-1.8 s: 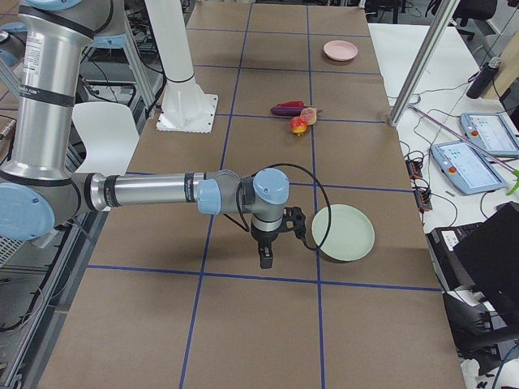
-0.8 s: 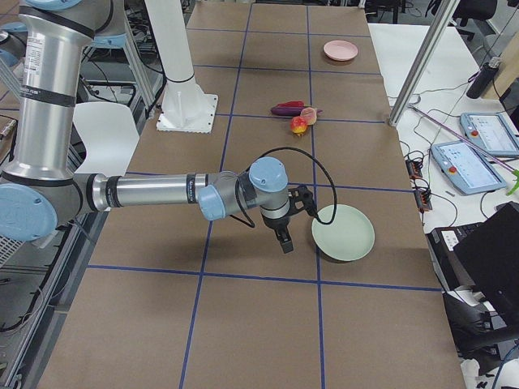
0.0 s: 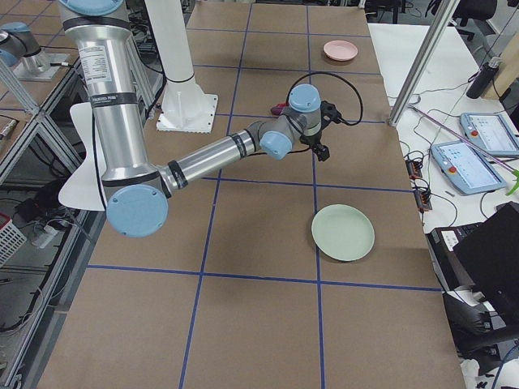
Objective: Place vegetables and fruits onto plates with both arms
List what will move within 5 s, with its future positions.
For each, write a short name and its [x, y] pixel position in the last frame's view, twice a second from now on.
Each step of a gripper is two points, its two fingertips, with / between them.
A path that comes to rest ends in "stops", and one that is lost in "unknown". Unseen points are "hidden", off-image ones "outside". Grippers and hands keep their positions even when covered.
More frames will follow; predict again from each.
red-yellow pomegranate: hidden [298, 125] [298, 125] [298, 125] [298, 125] [298, 125] [305, 129] [316, 135] [331, 172] [339, 215] [351, 224]
robot's right gripper: [304, 144]/[320, 160] [297, 114]/[309, 128] [295, 110]/[305, 122] [295, 113]/[305, 124] [294, 117]/[303, 127] [291, 119]/[301, 129] [296, 119]/[304, 128] [311, 131]/[322, 141] [328, 166]/[339, 178] [333, 207]/[346, 221] [338, 196]/[351, 214]

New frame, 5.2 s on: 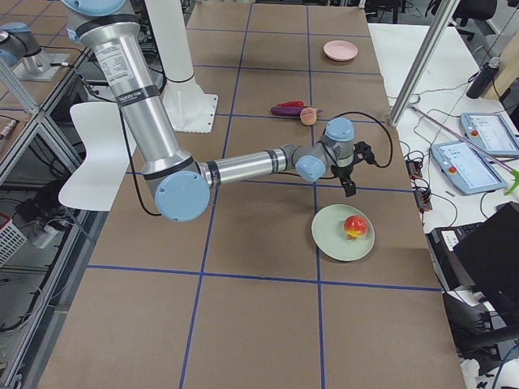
pink-yellow peach: [308, 116] [308, 116] [308, 116] [308, 116] [308, 116] [308, 116] [308, 116] [313, 118] [319, 120] [326, 122] [329, 171]
robot's right gripper: [338, 179]/[348, 196] [327, 126]/[329, 141] [312, 101]/[310, 114] [309, 99]/[306, 112] [308, 103]/[306, 117] [309, 106]/[307, 119] [309, 109]/[307, 122] [310, 110]/[308, 123] [313, 109]/[313, 121] [325, 116]/[327, 129] [336, 157]/[344, 172]

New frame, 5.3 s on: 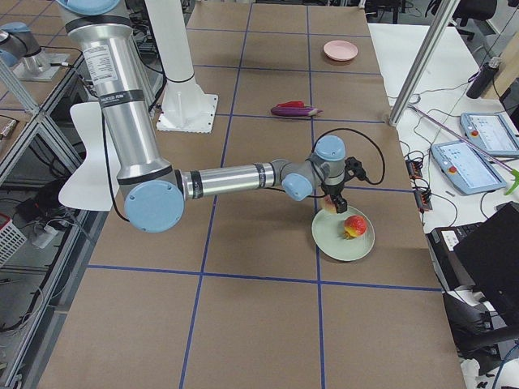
pink-yellow peach: [331, 203] [344, 236] [356, 246] stops
red chili pepper: [292, 105] [292, 105] [292, 105] [292, 105] [292, 105] [292, 105] [292, 105] [292, 105] [292, 105] [292, 105] [300, 97]
robot's left gripper: outside/[282, 0] outside/[283, 0] outside outside outside/[307, 0] [311, 27]/[303, 30] [302, 64]/[298, 69] [300, 89]/[297, 98] [299, 94]/[297, 103] [295, 100]/[293, 108] [294, 104]/[294, 107]
robot's right gripper: [328, 195]/[339, 211] [321, 218]/[333, 238] [335, 210]/[343, 234] [322, 218]/[326, 245] [279, 226]/[281, 253] [263, 238]/[265, 265] [261, 241]/[262, 268] [261, 241]/[262, 268] [262, 240]/[263, 267] stops

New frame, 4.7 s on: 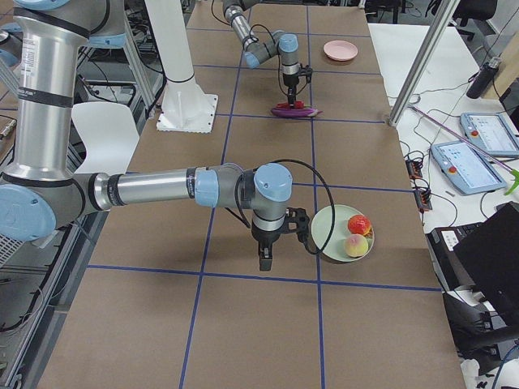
red chili pepper: [292, 105] [305, 93] [318, 82] [327, 72] [334, 62] [341, 52] stops
purple eggplant: [294, 112] [294, 112] [294, 112] [294, 112] [294, 112] [294, 112] [294, 112] [294, 112] [295, 112] [296, 111] [312, 92]
robot's left gripper: [294, 101]/[292, 108] [297, 102]/[296, 106] [317, 86]/[315, 90] [340, 57]/[337, 61] [348, 43]/[344, 48] [350, 39]/[342, 51] [340, 58]/[336, 68] [319, 89]/[318, 97] [303, 104]/[303, 114] [301, 108]/[300, 115] [316, 97]/[315, 102]

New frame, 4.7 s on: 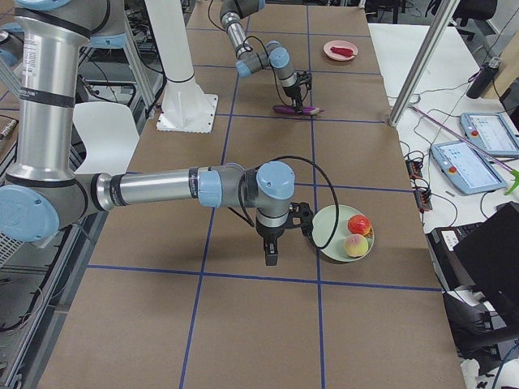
purple eggplant: [297, 110] [320, 82] [339, 57] [350, 34] [347, 39] [344, 44] stops
robot's left gripper: [303, 108]/[302, 113] [325, 87]/[323, 92] [347, 54]/[344, 58] [355, 35]/[352, 39] [351, 37]/[347, 43] [353, 34]/[345, 46] [350, 18]/[342, 27] outside/[310, 4] outside outside outside

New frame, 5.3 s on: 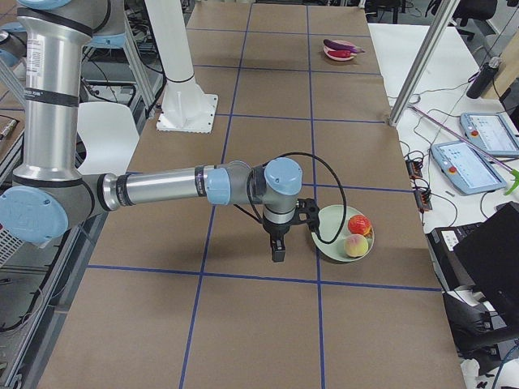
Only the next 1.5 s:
robot's right gripper: [272, 231]/[276, 258] [273, 231]/[276, 258] [269, 236]/[272, 263] [266, 237]/[267, 264]

